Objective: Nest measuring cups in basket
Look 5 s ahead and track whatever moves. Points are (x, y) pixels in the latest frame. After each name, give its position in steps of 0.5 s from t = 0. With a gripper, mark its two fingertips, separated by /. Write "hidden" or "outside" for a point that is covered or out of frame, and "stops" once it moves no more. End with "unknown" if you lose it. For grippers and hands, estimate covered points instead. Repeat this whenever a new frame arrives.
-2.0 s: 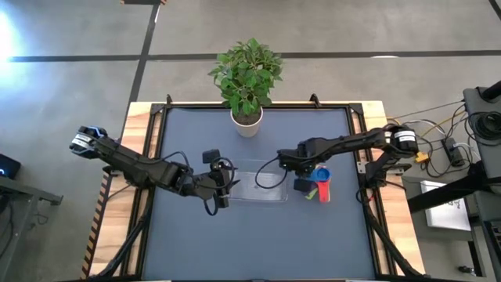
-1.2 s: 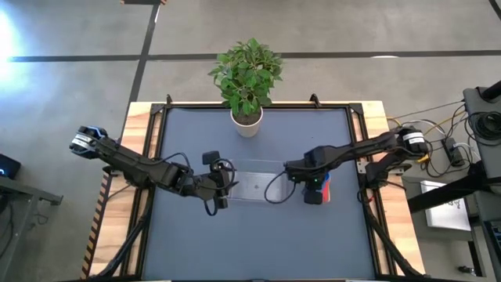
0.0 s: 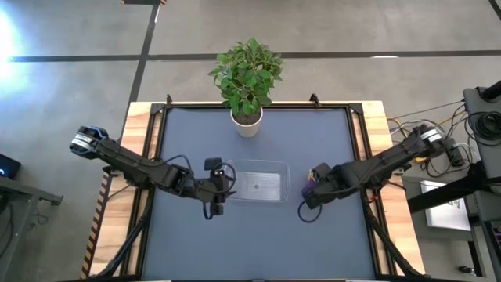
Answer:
red measuring cup: hidden hidden (318, 183) (315, 181) (313, 181) (312, 181) (312, 180) (316, 180) (317, 178) (315, 174) (315, 173)
orange measuring cup: (320, 181) (319, 180) (318, 180) (315, 179) (314, 179) (314, 178) (313, 178) (314, 178) (315, 176) (314, 172) (313, 172)
purple measuring cup: (315, 183) (313, 181) (312, 180) (308, 178) (307, 176) (307, 175) (305, 175) (308, 177) (309, 176) (307, 174) hidden
robot's right gripper: (315, 197)/(330, 189) (313, 193)/(331, 188) (306, 189)/(323, 188) (302, 187)/(319, 186) (316, 174)/(333, 178) (312, 173)/(329, 177) (316, 171)/(321, 171) (326, 175)/(327, 174) (319, 165)/(319, 165) (313, 160)/(316, 158) (313, 162)/(320, 159)

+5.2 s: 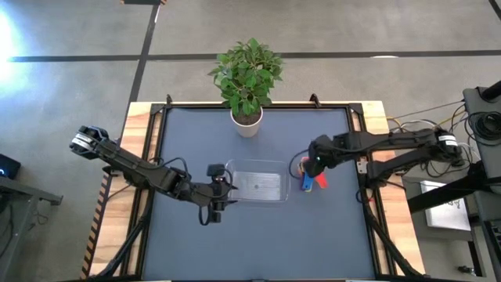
blue measuring cup: (308, 176) (308, 175) (309, 172) (303, 169) (303, 169) (303, 169) (303, 169) (302, 169) (304, 165) hidden hidden
red measuring cup: (315, 173) (315, 172) (313, 172) (309, 172) (308, 172) (308, 172) (308, 172) (306, 170) (306, 167) (301, 165) (299, 164)
orange measuring cup: (313, 172) (313, 172) (312, 171) (309, 171) (308, 172) (308, 172) (308, 172) (307, 170) (306, 167) (302, 165) (301, 164)
robot's left gripper: (238, 190)/(238, 200) (246, 198)/(245, 203) (246, 199)/(246, 202) (246, 199)/(246, 201) (243, 199)/(243, 201) (245, 198)/(245, 201) (246, 198)/(246, 200) stops
robot's right gripper: (315, 165)/(323, 161) (323, 169)/(327, 167) (326, 176)/(335, 172) (315, 180)/(323, 176) (310, 174)/(310, 163) (318, 175)/(314, 160) (319, 181)/(309, 166) (314, 183)/(300, 171) (308, 180)/(294, 168) (302, 171)/(292, 156) (294, 168)/(289, 151)

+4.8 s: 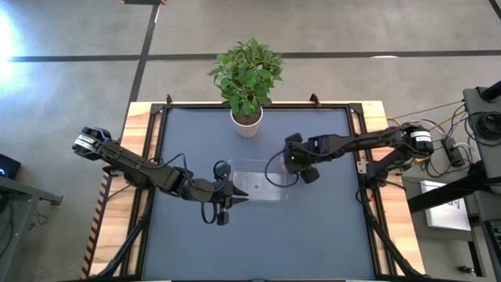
blue measuring cup: hidden hidden hidden (309, 162) (317, 164) (316, 165) (317, 164) (317, 164) (317, 164) (319, 163) (321, 162)
red measuring cup: (297, 164) (302, 164) hidden (310, 163) (317, 164) (317, 164) (319, 164) stops
teal measuring cup: hidden hidden hidden (310, 164) (317, 165) (316, 166) (318, 165) (318, 165) (318, 165) (320, 165) (322, 163)
yellow measuring cup: hidden hidden hidden (310, 164) (317, 164) (316, 164) (318, 164) (318, 164) (318, 165) stops
orange measuring cup: (299, 164) (304, 163) (305, 164) (310, 165) (318, 165) (318, 165) (319, 165) stops
robot's right gripper: (297, 168)/(289, 152) (292, 170)/(290, 153) (292, 169)/(289, 152) (298, 164)/(297, 147) (306, 156)/(309, 138) (306, 163)/(308, 144) (307, 170)/(308, 153) (307, 172)/(307, 155) (305, 168)/(308, 150) (306, 167)/(308, 151) (308, 163)/(309, 156)

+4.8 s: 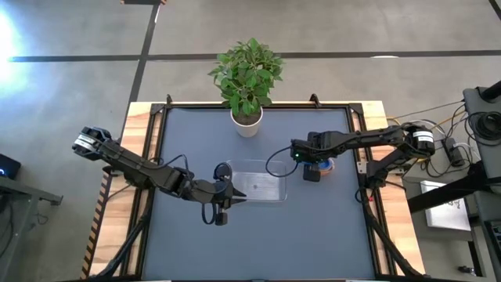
blue measuring cup: (320, 162) (323, 161) (324, 164) (322, 166) (321, 167) (321, 169) (321, 169) (323, 169) (324, 167) (318, 164) (307, 161)
red measuring cup: (321, 163) (323, 162) (324, 165) (322, 166) (321, 168) (321, 170) (321, 170) (323, 170) (324, 168) (316, 165) (305, 162)
teal measuring cup: (321, 164) (323, 163) (324, 166) (322, 167) (321, 169) (321, 170) (321, 171) (323, 170) (323, 169) (315, 166) (305, 163)
yellow measuring cup: (321, 164) (323, 164) (324, 167) (322, 168) (321, 169) (321, 171) (321, 172) (323, 171) (322, 170) (314, 167) (303, 163)
green measuring cup: hidden (323, 165) (324, 168) (322, 170) (321, 171) (321, 173) (321, 173) (323, 173) (322, 171) (313, 168) (302, 164)
orange measuring cup: (321, 164) (323, 164) (323, 168) (323, 169) (322, 171) (321, 173) (321, 173) (323, 173) (321, 171) (313, 168) (301, 165)
robot's right gripper: (308, 165)/(309, 154) (310, 163)/(311, 156) (311, 168)/(312, 160) (304, 169)/(308, 154) (306, 169)/(312, 153) (308, 164)/(316, 150) (310, 167)/(320, 154) (309, 168)/(316, 159) (311, 165)/(314, 161) (306, 161)/(308, 156) (293, 155)/(295, 150)

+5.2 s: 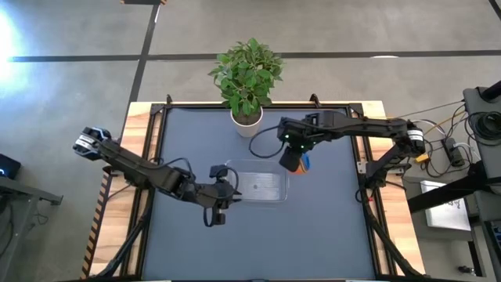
blue measuring cup: (302, 160) (311, 161) hidden (319, 160) (319, 160) hidden hidden (319, 160) stops
red measuring cup: (301, 161) (330, 172) (330, 174) hidden hidden (330, 175) hidden hidden hidden hidden (330, 175)
teal measuring cup: (300, 161) (336, 172) (339, 167) (340, 162) (340, 161) hidden hidden (340, 161) stops
yellow measuring cup: (298, 162) (312, 188) stops
green measuring cup: (297, 163) (313, 192) stops
orange measuring cup: (296, 164) (306, 195) (321, 231) (326, 239) stops
robot's left gripper: (241, 195)/(241, 199) (235, 190)/(235, 193) (232, 192)/(232, 195) (241, 195)/(241, 199) (249, 202)/(249, 205) stops
robot's right gripper: (288, 153)/(291, 149) (274, 156)/(274, 156) (287, 156)/(287, 156) (313, 184)/(313, 184) (322, 187)/(325, 182) (306, 182)/(312, 170) (313, 188)/(318, 177) (314, 190)/(319, 181) (312, 194)/(315, 187) (314, 192)/(314, 191) (317, 196)/(317, 196)

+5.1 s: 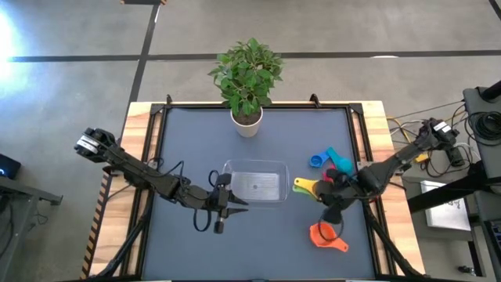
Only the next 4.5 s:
yellow measuring cup: (312, 187) (320, 213) (319, 231) (319, 234) (319, 234) (319, 234) (318, 234) (316, 233) (312, 237) (310, 239)
green measuring cup: (312, 192) (319, 217) (319, 235) (319, 237) (319, 237) (318, 237) (316, 237) (314, 235) (311, 238) (309, 241)
robot's left gripper: (248, 205)/(248, 209) (249, 204)/(248, 208) (249, 203)/(249, 207) (250, 203)/(250, 207) (263, 219)/(263, 223) (288, 230)/(287, 234) (306, 217)/(307, 221) (308, 211)/(309, 214) (301, 224)/(301, 227) (300, 227)/(300, 231)
robot's right gripper: (318, 200)/(318, 199) (329, 227)/(329, 226) (329, 245)/(329, 244) (331, 248)/(330, 237) (352, 241)/(354, 236) (344, 243)/(345, 241) (336, 245)/(337, 243) (334, 246)/(335, 244) (328, 240)/(329, 239) (331, 234)/(332, 233)

